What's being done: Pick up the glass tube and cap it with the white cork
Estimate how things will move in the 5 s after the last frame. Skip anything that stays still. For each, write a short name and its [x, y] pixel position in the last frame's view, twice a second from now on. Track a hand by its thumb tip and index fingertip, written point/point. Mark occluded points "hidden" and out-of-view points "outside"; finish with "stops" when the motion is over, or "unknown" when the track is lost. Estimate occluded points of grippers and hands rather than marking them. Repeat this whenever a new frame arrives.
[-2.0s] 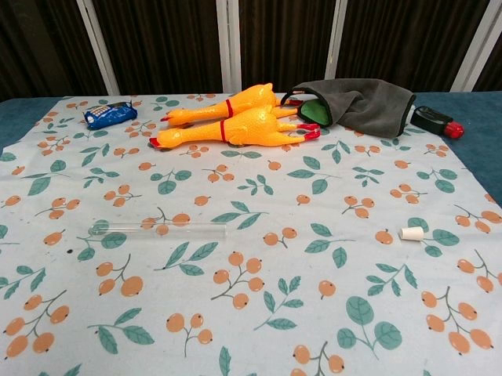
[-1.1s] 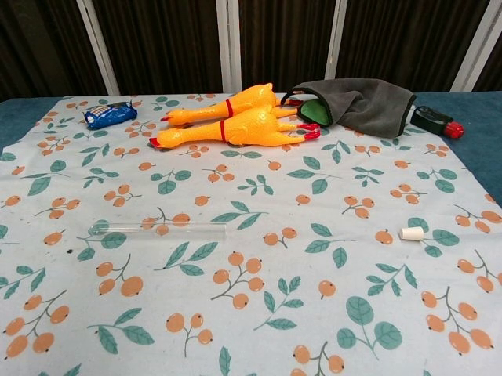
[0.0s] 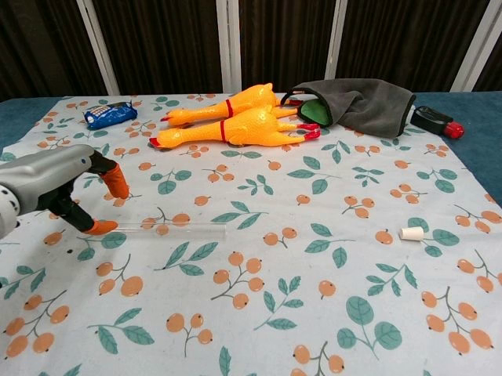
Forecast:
clear glass tube: [158, 230] [158, 230] [160, 230] [160, 230] [157, 230] [158, 230] [173, 190] [170, 165] [155, 139] [138, 106] [132, 89]
left robot hand: [116, 225]/[125, 197] [143, 233]/[148, 211] [156, 237]/[159, 220] [156, 237]/[158, 222] [152, 236]/[156, 223] [153, 237]/[156, 224] [169, 197]/[169, 184] [166, 174]/[166, 160] [149, 150]/[151, 135] [130, 118]/[134, 103] [123, 99]/[126, 84]
right robot hand: outside outside outside outside outside outside outside outside outside [480, 241]/[444, 181] [421, 245]/[400, 204]

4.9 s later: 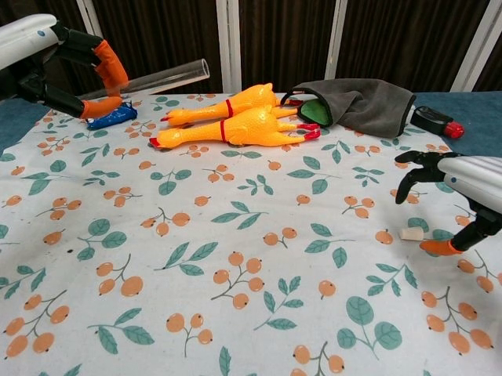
clear glass tube: [130, 89] [139, 89] [144, 89] [147, 90] [152, 92] [169, 89] [205, 97] [225, 104] [222, 104] [227, 105] [234, 109]
white cork: [412, 233] [412, 233] [412, 233] [412, 233] [411, 232] [413, 197] [425, 123] [405, 76] [363, 60] [335, 65] [325, 68]
left robot hand: [121, 99]/[125, 85] [129, 98]/[133, 84] [134, 99]/[138, 84] [138, 99]/[142, 85] [142, 101]/[146, 87] [158, 99]/[162, 85] [195, 107]/[197, 93] [216, 115]/[217, 102] [213, 112]/[214, 100] [218, 113]/[219, 101] [226, 117]/[227, 106]
right robot hand: [421, 245]/[398, 202] [421, 245]/[407, 214] [418, 244]/[409, 219] [417, 241]/[411, 222] [418, 241]/[415, 224] [419, 207]/[418, 190] [431, 133]/[432, 115] [412, 87]/[412, 67] [372, 70]/[369, 50] [344, 74]/[340, 54] [334, 77]/[329, 57]

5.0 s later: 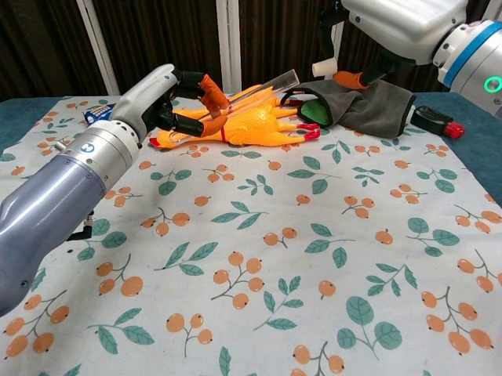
clear glass tube: [234, 109] [238, 107] [242, 107] [244, 108] [246, 110] [247, 110] [249, 111] [249, 112] [248, 112] [244, 114] [231, 139]
white cork: [325, 68] [324, 68] [322, 72] [322, 74] [321, 79] [319, 79] [321, 81] [320, 86] [318, 89] [310, 101] [298, 130]
left robot hand: [226, 117]/[227, 106] [231, 117]/[231, 105] [234, 117]/[233, 105] [236, 117]/[235, 106] [238, 120]/[237, 107] [240, 121]/[239, 108] [242, 121]/[241, 108] [243, 120]/[242, 107] [243, 119]/[241, 106] [237, 121]/[235, 109] [225, 146]/[225, 135]
right robot hand: [334, 77]/[329, 57] [333, 77]/[328, 58] [333, 81]/[327, 62] [331, 84]/[325, 64] [330, 89]/[325, 69] [328, 88]/[323, 68] [329, 89]/[324, 70] [330, 93]/[323, 74] [331, 95]/[317, 65] [341, 96]/[300, 22] [361, 97]/[322, 26]

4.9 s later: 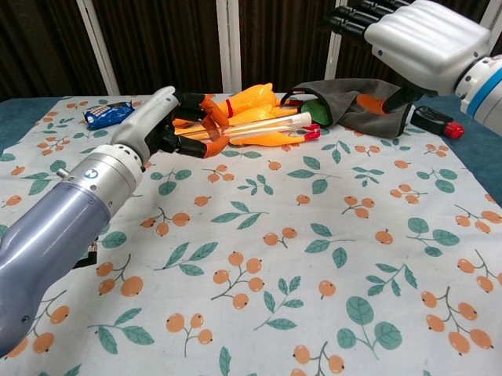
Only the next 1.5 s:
clear glass tube: [234, 130] [221, 175] [201, 201] [184, 210]
white cork: [300, 120] [287, 169] [263, 197] [246, 206]
left robot hand: [227, 138]/[227, 126] [217, 181]/[217, 168] [196, 207]/[197, 195] [177, 217]/[177, 206]
right robot hand: [358, 99]/[318, 27] [376, 92]/[337, 20] [382, 97]/[347, 25] [381, 103]/[346, 31]

